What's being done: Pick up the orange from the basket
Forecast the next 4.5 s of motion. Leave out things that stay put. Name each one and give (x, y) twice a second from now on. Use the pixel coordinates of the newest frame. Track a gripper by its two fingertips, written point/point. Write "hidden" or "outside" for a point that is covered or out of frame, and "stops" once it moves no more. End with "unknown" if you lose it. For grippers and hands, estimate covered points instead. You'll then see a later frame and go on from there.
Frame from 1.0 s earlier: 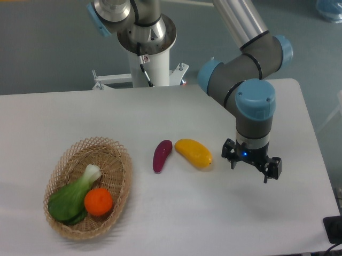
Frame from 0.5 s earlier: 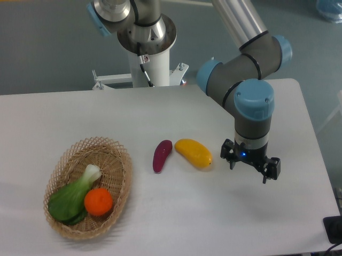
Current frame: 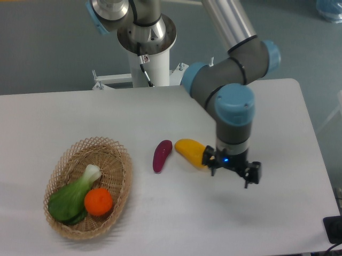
orange: (99, 202) (99, 202) (99, 202) (99, 202) (99, 203) (99, 203) (102, 203) (138, 201) (173, 194) (209, 186)
gripper: (245, 185)/(215, 174) (201, 195)/(170, 187) (146, 203)/(116, 193) (113, 205)/(87, 192) (114, 207)/(88, 194) (108, 206)/(96, 200) (107, 205)/(95, 199) (145, 202)/(130, 197) (192, 197)/(176, 192) (222, 187)/(206, 182)

